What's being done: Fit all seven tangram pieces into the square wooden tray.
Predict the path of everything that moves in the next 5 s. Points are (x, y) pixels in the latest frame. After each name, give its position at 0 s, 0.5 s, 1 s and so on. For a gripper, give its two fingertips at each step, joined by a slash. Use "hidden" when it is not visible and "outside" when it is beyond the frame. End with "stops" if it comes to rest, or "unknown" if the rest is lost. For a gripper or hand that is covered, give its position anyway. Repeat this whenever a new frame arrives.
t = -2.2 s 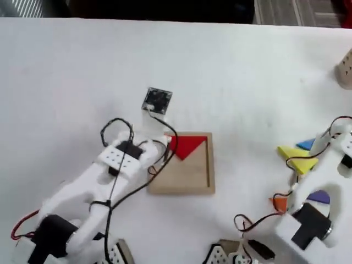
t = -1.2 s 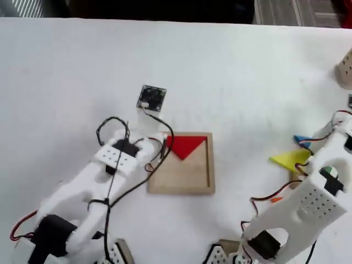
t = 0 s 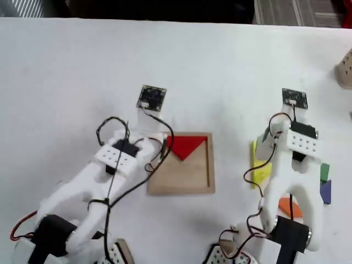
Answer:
large yellow triangle: (260, 164) (260, 164) (255, 163) (250, 162) (246, 161) (246, 162) (243, 163) (241, 160) (237, 158) (231, 157) (216, 157)
left gripper: (154, 153)/(162, 155) (150, 151)/(158, 153) (151, 152)/(158, 153) (151, 152)/(159, 154) (151, 152)/(159, 154) (151, 152)/(159, 154) (151, 152)/(159, 154) (151, 152)/(159, 154) (151, 152)/(159, 154) (147, 150)/(155, 152) (133, 146)/(140, 145)
right gripper: (258, 157)/(267, 160) (252, 165)/(261, 168) (249, 161)/(258, 164) (245, 157)/(255, 160) (242, 154)/(252, 157) (240, 155)/(251, 158) (232, 156)/(248, 159) (227, 155)/(246, 157) (223, 156)/(242, 156) (216, 158)/(236, 156) (200, 158)/(221, 155)

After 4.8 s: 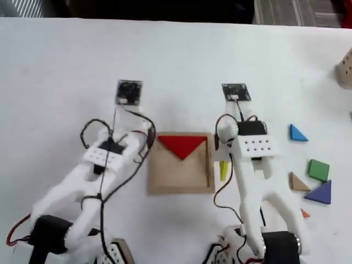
large yellow triangle: (229, 157) (196, 157) (169, 161) (171, 159) (171, 159) (168, 162) (166, 164) (165, 163) (164, 161) (162, 159) (161, 157)
left gripper: (141, 147)/(149, 148) (121, 143)/(128, 142) (108, 140)/(116, 138) (121, 136)/(129, 135) (164, 152)/(172, 154) (175, 165)/(182, 168) (181, 177)/(188, 181) (180, 187)/(187, 192) (178, 190)/(184, 195) (174, 182)/(181, 186) (170, 174)/(177, 177)
right gripper: (215, 158)/(235, 156) (179, 159)/(199, 153) (152, 159)/(174, 152) (173, 138)/(193, 133) (223, 147)/(243, 150) (226, 146)/(246, 149) (230, 145)/(250, 148) (236, 146)/(256, 150) (244, 151)/(264, 156) (258, 162)/(276, 169) (271, 174)/(288, 182)

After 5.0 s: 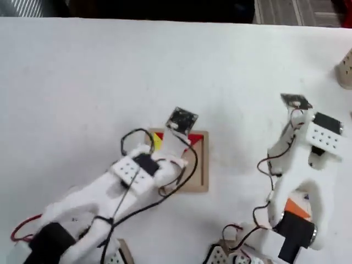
orange parallelogram: (289, 207) (289, 207) (289, 206) (287, 203) (284, 192) (268, 181) (235, 169) (211, 166) (204, 167) (200, 158) hidden
left gripper: (170, 174)/(177, 177) (166, 171)/(174, 174) (162, 169)/(170, 172) (159, 166)/(166, 168) (154, 161)/(161, 163) (146, 155)/(154, 157) (142, 152)/(150, 153) (142, 152)/(150, 153) (142, 152)/(150, 153) (163, 167)/(171, 170) (180, 171)/(187, 174)
right gripper: (271, 174)/(288, 182) (276, 183)/(290, 192) (281, 193)/(293, 202) (284, 199)/(294, 208) (276, 191)/(288, 197) (253, 176)/(267, 178) (218, 162)/(233, 161) (195, 159)/(210, 157) (187, 160)/(203, 158) (217, 155)/(234, 156) (228, 152)/(246, 154)

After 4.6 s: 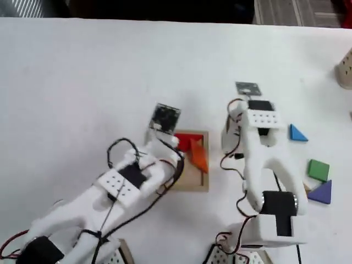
left gripper: (168, 171)/(176, 174) (182, 171)/(190, 174) (196, 172)/(204, 174) (185, 168)/(193, 170) (178, 168)/(186, 170) (185, 165)/(192, 169) (189, 161)/(197, 164) (194, 156)/(202, 159) (199, 164)/(207, 166) (203, 167)/(211, 170) (204, 159)/(212, 160)
right gripper: (224, 154)/(242, 155) (229, 151)/(247, 153) (234, 148)/(251, 151) stops

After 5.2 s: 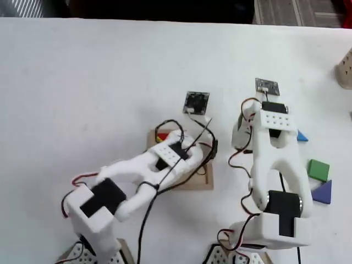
left gripper: (204, 152)/(212, 153) (198, 158)/(206, 159) (192, 163)/(200, 165) (195, 164)/(202, 166) (197, 166)/(205, 167) (192, 167)/(200, 168) (187, 169)/(195, 170) (179, 164)/(187, 164) (175, 162)/(183, 164) (175, 166)/(182, 168) (167, 161)/(175, 163)
right gripper: (234, 148)/(251, 151) (234, 148)/(251, 150) (234, 147)/(251, 150) (234, 147)/(251, 150) (234, 147)/(251, 150) (235, 147)/(252, 150) (236, 147)/(253, 150) (237, 147)/(254, 150) (267, 151)/(283, 157) (291, 156)/(305, 164) (294, 164)/(309, 170)

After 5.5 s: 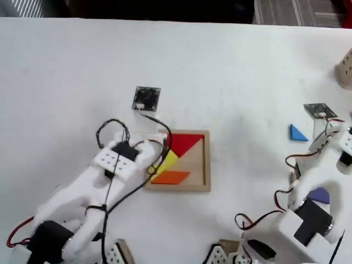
small tan triangle: (298, 184) (298, 184) hidden hidden hidden hidden hidden (195, 156) (195, 156) (195, 156) hidden
left gripper: (156, 152)/(163, 153) (156, 152)/(163, 153) (156, 152)/(163, 153) (156, 152)/(163, 153) (154, 151)/(162, 152) (149, 148)/(157, 148) (141, 143)/(149, 142) (141, 143)/(149, 142) (147, 144)/(155, 144) (188, 170)/(196, 172) (196, 182)/(203, 185)
right gripper: (296, 174)/(311, 177) (294, 182)/(308, 178) (294, 186)/(306, 180) (294, 187)/(304, 181) (286, 182)/(296, 178) (252, 170)/(263, 170) (200, 156)/(211, 154) (183, 156)/(198, 153) (205, 146)/(222, 146) (231, 152)/(247, 155) (232, 152)/(249, 155)

